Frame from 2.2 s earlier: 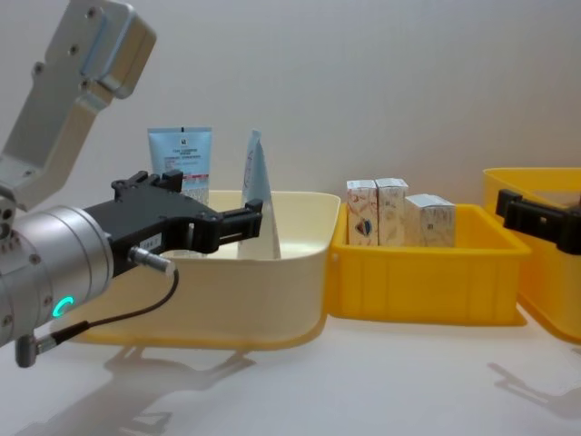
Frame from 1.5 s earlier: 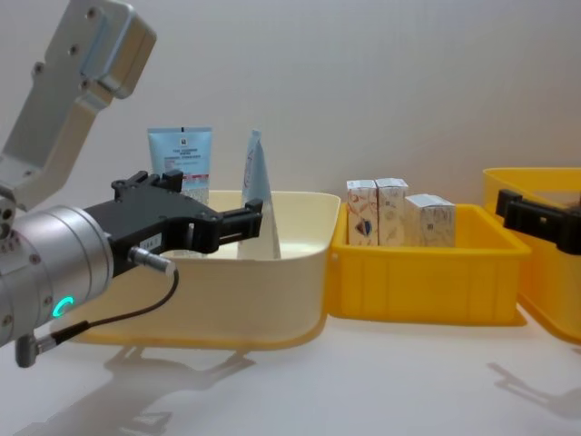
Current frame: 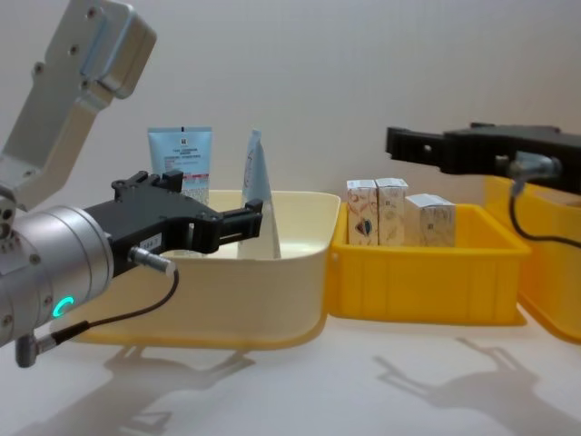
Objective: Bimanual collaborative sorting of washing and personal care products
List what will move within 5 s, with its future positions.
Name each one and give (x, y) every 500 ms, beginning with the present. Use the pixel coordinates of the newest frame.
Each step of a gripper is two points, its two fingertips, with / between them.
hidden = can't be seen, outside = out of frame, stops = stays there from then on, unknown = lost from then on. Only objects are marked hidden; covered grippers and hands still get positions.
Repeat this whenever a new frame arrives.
right gripper: (390, 143)/(475, 135) (381, 137)/(468, 132) (416, 145)/(505, 141) (425, 162)/(510, 159) (411, 182)/(493, 178) (398, 200)/(478, 194) (389, 210)/(468, 203) (383, 216)/(462, 209) (381, 224)/(459, 217) (384, 234)/(454, 227) (396, 236)/(446, 231)

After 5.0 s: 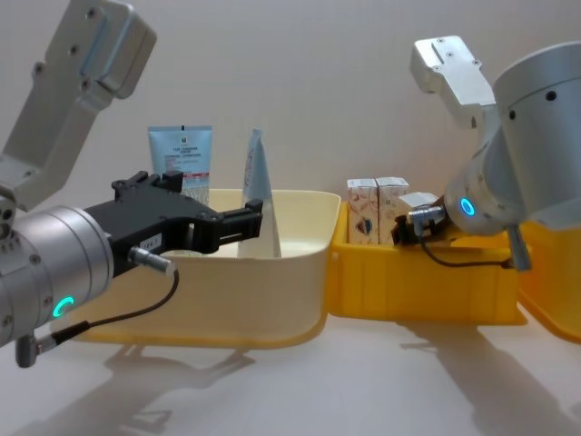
white patterned soap box: (424, 244) (423, 244) (411, 197) (415, 108) (469, 31) (546, 27) hidden hidden hidden hidden hidden
left gripper: (176, 183)/(257, 218) (176, 183)/(257, 218) (176, 183)/(257, 218) (176, 183)/(257, 218) (176, 183)/(257, 218) (176, 183)/(257, 218) (176, 183)/(257, 218) (176, 183)/(257, 218) (191, 172)/(270, 206) (224, 154)/(298, 188) (225, 167)/(296, 198)
right gripper: (396, 236)/(446, 231) (397, 236)/(445, 231) (386, 189)/(433, 183) (392, 99)/(439, 95) (447, 22)/(493, 21) (521, 16)/(567, 14) (552, 73)/(579, 71) (566, 122)/(579, 121) (569, 139)/(579, 138) (572, 144)/(579, 143) (572, 145)/(579, 144)

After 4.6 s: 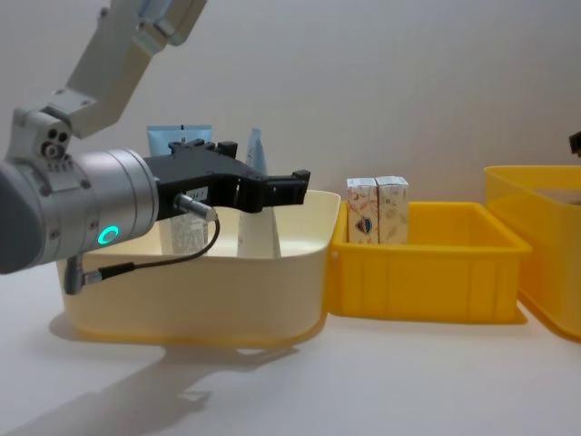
blue and white cleanser tube: (258, 210) (258, 210) (258, 210) (258, 210) (258, 210) (256, 209) (252, 208) (251, 207) (251, 207) (251, 207) (249, 200)
left gripper: (230, 154)/(303, 187) (224, 170)/(294, 201) (229, 183)/(295, 207) (230, 190)/(293, 211) (230, 182)/(292, 203) (234, 179)/(285, 195) (244, 182)/(275, 191) (250, 183)/(271, 189) (250, 183)/(271, 189) (250, 183)/(271, 189) (249, 176)/(270, 181)

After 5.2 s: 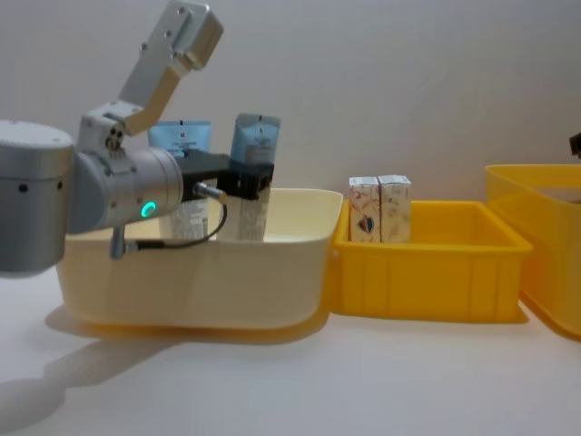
blue and white cleanser tube: (248, 195) (249, 121) (260, 24) hidden hidden hidden hidden hidden hidden (349, 1) (347, 2)
cream plastic tub: (197, 257) (185, 272) stops
left gripper: (248, 171)/(270, 176) (250, 95)/(271, 101) (260, 0)/(280, 3) outside outside outside outside outside outside outside outside
right gripper: (572, 145)/(579, 144) (572, 145)/(579, 144) (572, 145)/(579, 144) (543, 122)/(578, 120) (515, 99)/(575, 95) (480, 71)/(554, 68) (437, 39)/(503, 37) (394, 7)/(453, 6) outside outside outside

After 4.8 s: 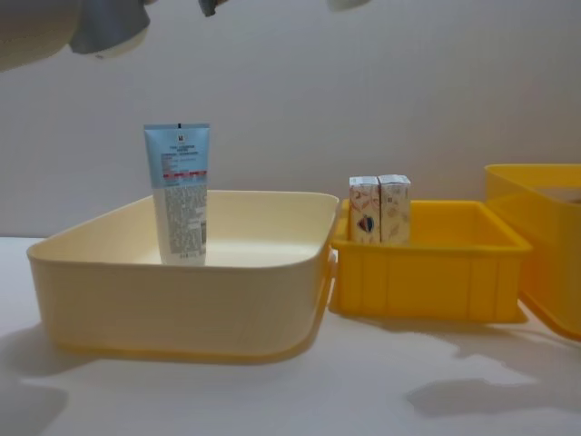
blue and white cleanser tube: (348, 2) (346, 3) (360, 2) (368, 1) hidden hidden hidden hidden hidden hidden hidden

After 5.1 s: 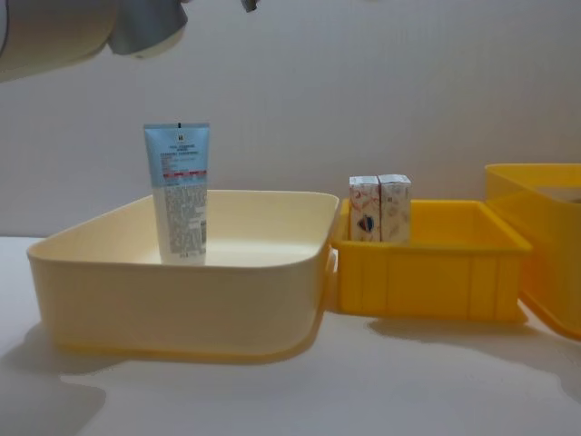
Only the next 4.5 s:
blue and white cleanser tube: hidden hidden hidden (574, 7) hidden hidden hidden hidden (579, 120) (576, 159)
right gripper: outside outside outside (546, 15)/(579, 13) (553, 34)/(579, 32) (560, 59)/(579, 57) (562, 66)/(579, 64) (562, 69)/(579, 67) (552, 93)/(579, 91) (537, 127)/(579, 125)

